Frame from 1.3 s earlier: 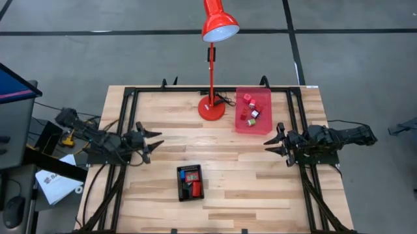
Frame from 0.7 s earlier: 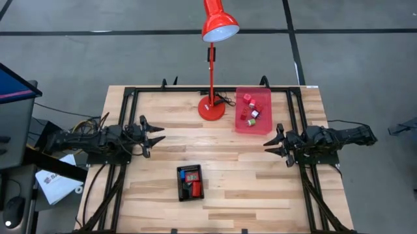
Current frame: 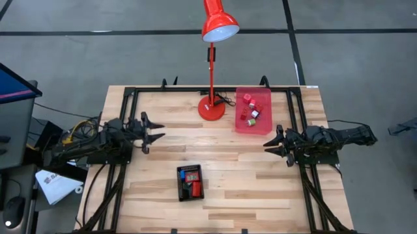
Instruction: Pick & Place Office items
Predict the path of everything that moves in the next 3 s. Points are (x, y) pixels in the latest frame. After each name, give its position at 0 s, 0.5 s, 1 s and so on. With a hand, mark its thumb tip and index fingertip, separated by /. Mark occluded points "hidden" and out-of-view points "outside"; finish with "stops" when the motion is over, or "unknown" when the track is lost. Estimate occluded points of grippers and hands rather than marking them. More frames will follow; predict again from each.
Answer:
red-gloved hand: outside outside outside (0, 227)/(7, 213) (1, 212)/(13, 200) (3, 203)/(15, 200) (3, 202)/(16, 200)

